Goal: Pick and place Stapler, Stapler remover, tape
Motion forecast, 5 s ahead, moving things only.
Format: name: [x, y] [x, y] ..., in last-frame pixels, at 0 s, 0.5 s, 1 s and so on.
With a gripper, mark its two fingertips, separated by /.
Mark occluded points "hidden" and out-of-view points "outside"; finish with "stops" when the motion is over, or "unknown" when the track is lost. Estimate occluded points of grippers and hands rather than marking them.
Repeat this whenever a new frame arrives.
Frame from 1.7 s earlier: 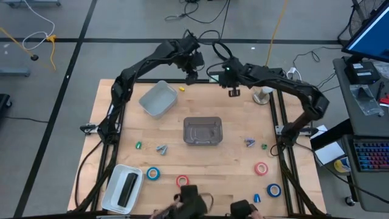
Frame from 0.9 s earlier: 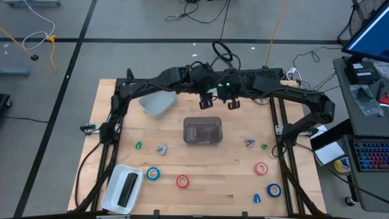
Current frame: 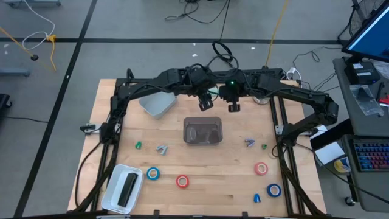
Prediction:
mint green stapler: [213, 91] [212, 93] [210, 96] [210, 97] hidden hidden [159, 148] [140, 164] [122, 176] stops
robot's left gripper: [208, 86]/[211, 95] [207, 88]/[210, 97] [207, 91]/[209, 99] [206, 95]/[208, 100] [190, 91]/[192, 95] [180, 108]/[184, 112] [159, 143]/[164, 145] [132, 173]/[138, 173] [111, 181]/[117, 182] [114, 177]/[120, 178] [113, 177]/[119, 178]
robot's right gripper: [223, 95]/[223, 90] [216, 97]/[216, 92] [215, 99]/[214, 95] [215, 101]/[214, 93] [221, 96]/[221, 84] [228, 96]/[229, 85] [236, 94]/[239, 83] [237, 95]/[241, 84] [234, 104]/[237, 92] [237, 103]/[239, 91] [237, 103]/[240, 91]

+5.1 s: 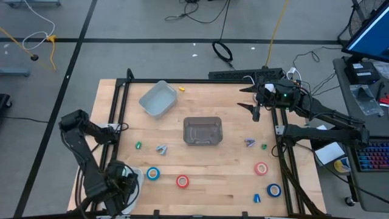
robot's left gripper: [114, 178]/[120, 179] [117, 177]/[122, 178] [117, 178]/[123, 179] [123, 171]/[131, 173] [141, 138]/[146, 141] [132, 135]/[137, 136] [131, 141]/[141, 143] [132, 143]/[141, 146] [135, 142]/[138, 142] [136, 141]/[138, 141] [140, 138]/[142, 138]

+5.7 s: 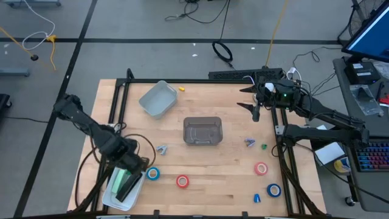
robot's left gripper: [129, 166]/[131, 167] [125, 165]/[127, 166] [126, 167]/[128, 168] [126, 167]/[129, 168] [126, 166]/[131, 168] [125, 167]/[133, 169] [149, 143]/[154, 145] [183, 123]/[184, 124] [198, 110]/[198, 110] [195, 108]/[195, 108] [192, 99]/[194, 101]
robot's right gripper: [237, 103]/[240, 91] [237, 103]/[240, 91] [237, 103]/[240, 91] [237, 103]/[240, 91] [237, 103]/[240, 91] [237, 103]/[240, 91] [238, 104]/[240, 92] [245, 113]/[247, 102] [253, 122]/[255, 112] [262, 136]/[262, 126] [263, 144]/[261, 134]

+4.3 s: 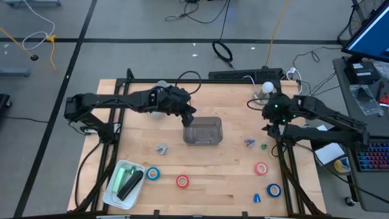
small green cap: [264, 146] [264, 146] hidden hidden hidden hidden hidden hidden hidden hidden [228, 124]
robot's left gripper: [196, 109]/[197, 110] [194, 103]/[194, 105] [191, 103]/[192, 105] [191, 102]/[192, 104] [191, 102]/[192, 104] [191, 102]/[192, 104] [191, 102]/[192, 104] [191, 102]/[192, 104] [192, 104]/[193, 106] [196, 107]/[197, 110] [204, 113]/[205, 116]
robot's right gripper: [262, 129]/[264, 120] [263, 141]/[261, 131] [264, 144]/[262, 134] [268, 149]/[268, 139] [265, 151]/[267, 142] [265, 150]/[266, 144] [265, 149]/[265, 145] [265, 147]/[265, 145] [264, 147]/[264, 145] [252, 141]/[252, 139] [229, 123]/[230, 121]

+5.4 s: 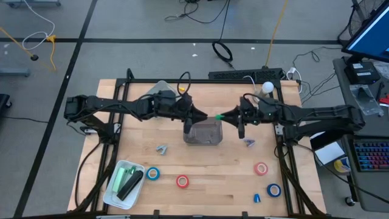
small green cap: [219, 117] [218, 115] [214, 115] [211, 115] [210, 116] [210, 116] hidden hidden hidden hidden hidden
robot's left gripper: [208, 115]/[208, 118] [207, 111]/[208, 115] [206, 109]/[208, 118] [205, 111]/[208, 119] [210, 110]/[212, 119] [211, 111]/[213, 119] [213, 115]/[213, 118] [188, 120]/[189, 122] [152, 143]/[154, 145] [127, 170]/[130, 172] [122, 170]/[125, 172]
robot's right gripper: [221, 118]/[221, 116] [220, 116]/[220, 114] [217, 115]/[217, 113] [212, 117]/[213, 115] [212, 117]/[212, 115] [212, 118]/[212, 116] [212, 119]/[212, 115] [217, 120]/[218, 115] [220, 118]/[221, 113] stops

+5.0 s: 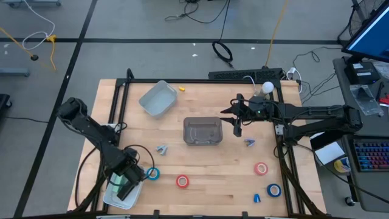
robot's left gripper: [122, 170]/[125, 172] [124, 171]/[127, 173] [124, 171]/[128, 173] [125, 171]/[129, 172] [123, 171]/[130, 174] [129, 166]/[135, 168] [155, 137]/[158, 139] [160, 126]/[164, 129] [162, 123]/[166, 125] [164, 123]/[167, 126] [164, 125]/[167, 128]
robot's right gripper: [220, 118]/[221, 113] [220, 117]/[220, 112] [220, 117]/[220, 112] [220, 117]/[220, 112] [220, 117]/[220, 112] [227, 123]/[228, 118] [246, 149]/[245, 145] [258, 169]/[254, 165] [259, 172]/[254, 169] [261, 179]/[256, 176] [262, 187]/[256, 185]

